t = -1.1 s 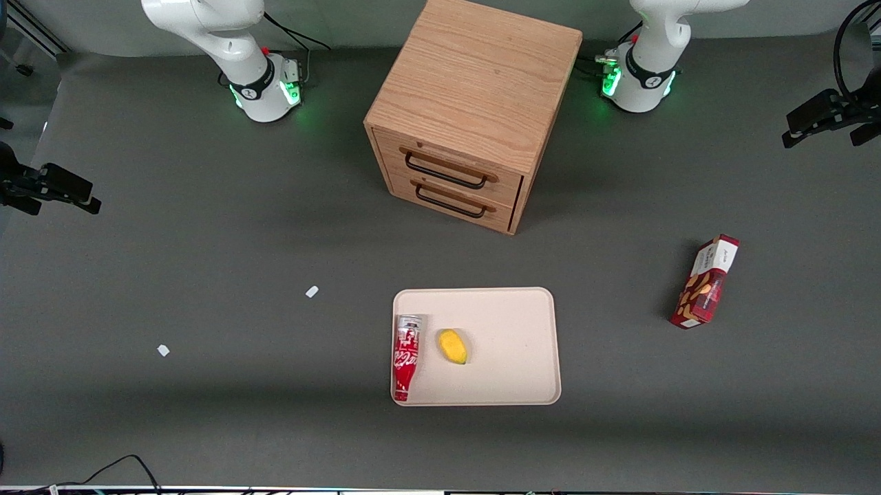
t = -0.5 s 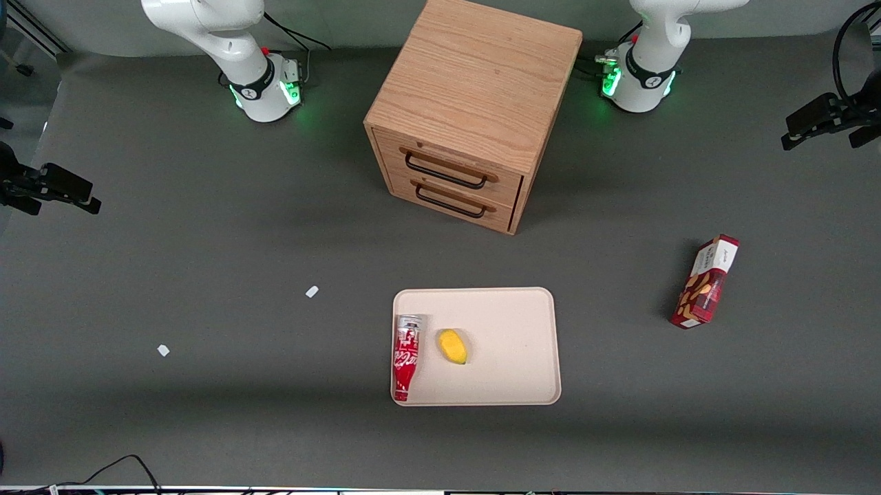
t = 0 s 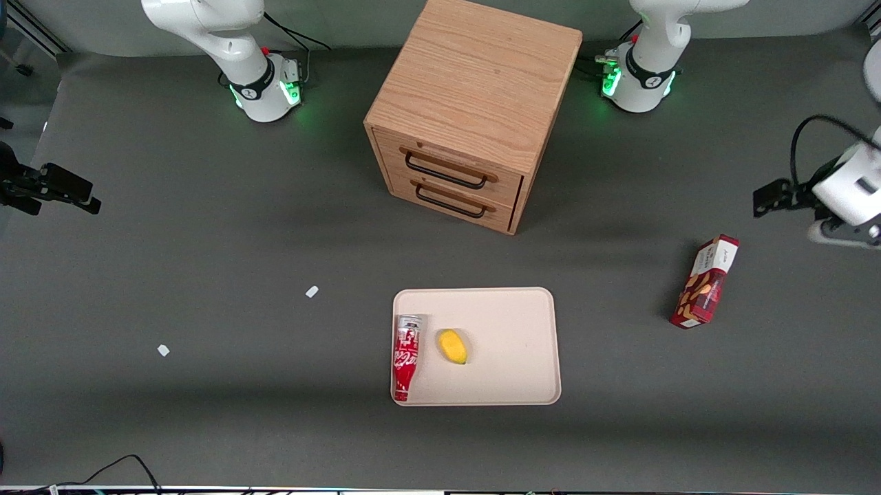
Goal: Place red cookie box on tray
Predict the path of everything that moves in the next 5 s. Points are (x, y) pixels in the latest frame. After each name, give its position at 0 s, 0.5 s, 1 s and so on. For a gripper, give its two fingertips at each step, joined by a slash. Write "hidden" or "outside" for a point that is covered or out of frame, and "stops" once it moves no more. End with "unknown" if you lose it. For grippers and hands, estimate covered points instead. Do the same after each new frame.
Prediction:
red cookie box: (705, 282) (705, 282) (705, 282) (704, 281) (706, 277) (714, 282) (666, 292) (618, 301) (574, 315) (551, 325) (546, 326)
gripper: (758, 212)/(815, 217) (714, 260)/(760, 271) (689, 272)/(729, 287) (688, 276)/(714, 286) (697, 276)/(704, 279) (727, 280)/(733, 282) (744, 267)/(752, 268) (631, 288)/(638, 288) (566, 319)/(572, 319) (543, 326)/(548, 326) (540, 331)/(557, 331)

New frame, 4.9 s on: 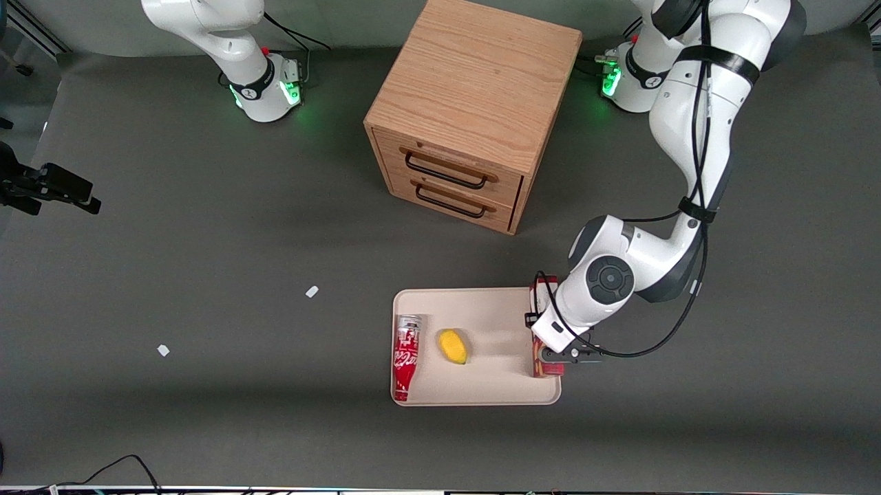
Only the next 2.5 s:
gripper: (542, 329)/(552, 329) (531, 333)/(569, 331) (554, 343)/(596, 339) (661, 294)/(712, 287) (767, 208)/(828, 206) (787, 180)/(850, 180)

